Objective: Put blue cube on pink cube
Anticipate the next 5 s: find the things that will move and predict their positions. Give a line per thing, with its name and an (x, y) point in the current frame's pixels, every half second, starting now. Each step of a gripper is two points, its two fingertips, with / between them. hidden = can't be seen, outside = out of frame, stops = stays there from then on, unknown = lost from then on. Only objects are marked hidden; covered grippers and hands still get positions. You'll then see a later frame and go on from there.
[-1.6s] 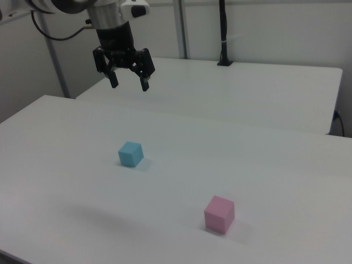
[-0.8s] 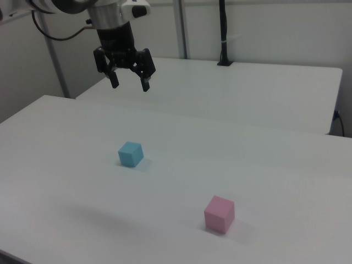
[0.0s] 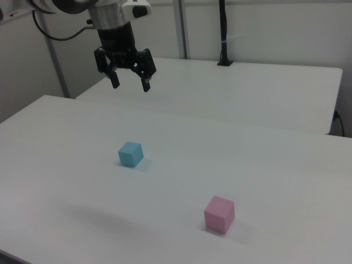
gripper: (146, 90)/(117, 87) (145, 89)/(117, 86) (145, 87)/(117, 84) (145, 89)/(117, 86) (145, 92)/(117, 89) (143, 97)/(115, 93) (135, 103)/(107, 96) (132, 109)/(109, 101) (129, 124)/(107, 117) (132, 141)/(112, 135) (135, 148)/(116, 144)

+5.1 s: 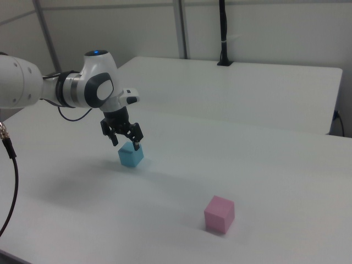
blue cube: (131, 154) (134, 145) (137, 136) (141, 126) (144, 117) (162, 129) (189, 153) (216, 177) (221, 192) (220, 200) (218, 202)
gripper: (135, 149)/(116, 145) (135, 156)/(118, 154) (136, 149)/(125, 147) (141, 128)/(130, 125) (141, 116)/(127, 113) (169, 127)/(154, 123) (205, 154)/(188, 150) (222, 181)/(205, 176) (228, 198)/(211, 193) (227, 203)/(210, 198) (231, 205)/(201, 197)

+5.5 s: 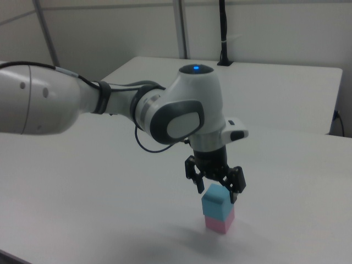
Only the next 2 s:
gripper: (233, 201)/(203, 192) (206, 145)/(180, 132) (151, 103)/(130, 93) (138, 102)/(114, 96) (139, 104)/(114, 98)

